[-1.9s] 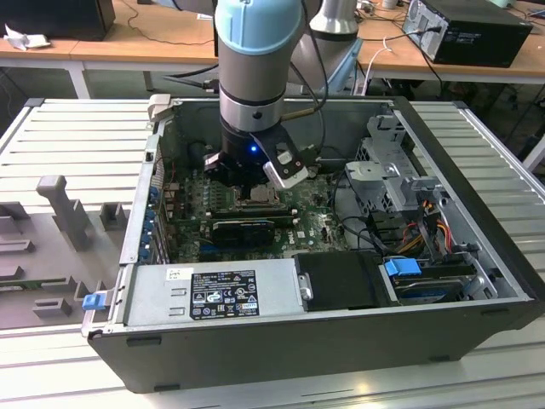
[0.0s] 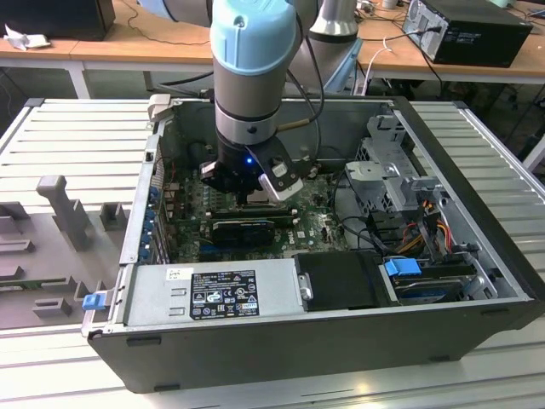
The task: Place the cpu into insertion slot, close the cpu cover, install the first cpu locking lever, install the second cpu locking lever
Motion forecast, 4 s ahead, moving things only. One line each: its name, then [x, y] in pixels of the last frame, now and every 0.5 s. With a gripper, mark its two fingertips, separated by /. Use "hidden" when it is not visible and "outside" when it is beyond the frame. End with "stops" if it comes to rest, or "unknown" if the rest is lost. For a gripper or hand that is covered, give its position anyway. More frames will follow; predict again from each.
gripper: [242, 202]/[242, 202] [241, 202]/[241, 202] [239, 204]/[238, 204] [235, 208]/[235, 208] [235, 207]/[234, 207] [234, 205]/[233, 205] [234, 196]/[233, 196] [233, 193]/[233, 193] [233, 190]/[233, 190]

